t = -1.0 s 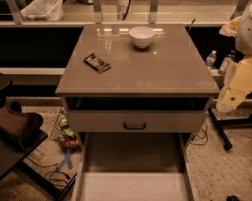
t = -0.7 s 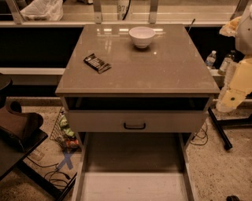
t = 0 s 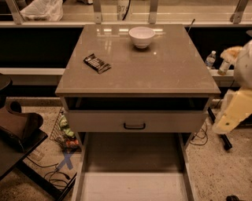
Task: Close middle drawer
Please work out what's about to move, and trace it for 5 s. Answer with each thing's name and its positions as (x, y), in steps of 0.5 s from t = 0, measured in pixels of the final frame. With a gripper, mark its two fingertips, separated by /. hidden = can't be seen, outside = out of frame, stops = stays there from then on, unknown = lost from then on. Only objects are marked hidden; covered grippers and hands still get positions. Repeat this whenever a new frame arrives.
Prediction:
gray drawer with black handle: (134, 172) (134, 172) (134, 172) (134, 172) (134, 172) (134, 172) (134, 172) (134, 172) (134, 172) (134, 170) (135, 166)
robot gripper: (221, 55)/(215, 130) (219, 94)/(212, 166) (217, 133)/(209, 199) (217, 155)/(211, 199) (210, 166)/(203, 199) outside outside outside outside outside (156, 199)/(156, 199)

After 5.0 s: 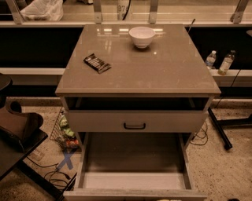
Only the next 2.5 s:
gray drawer with black handle: (135, 166) (135, 166) (135, 161) (134, 154) (134, 144) (134, 142)
robot gripper: (156, 199)/(156, 199) (150, 199)/(150, 199) (144, 196)/(144, 198) (136, 184)/(136, 186) (130, 174)/(130, 176) (128, 162)/(128, 165)

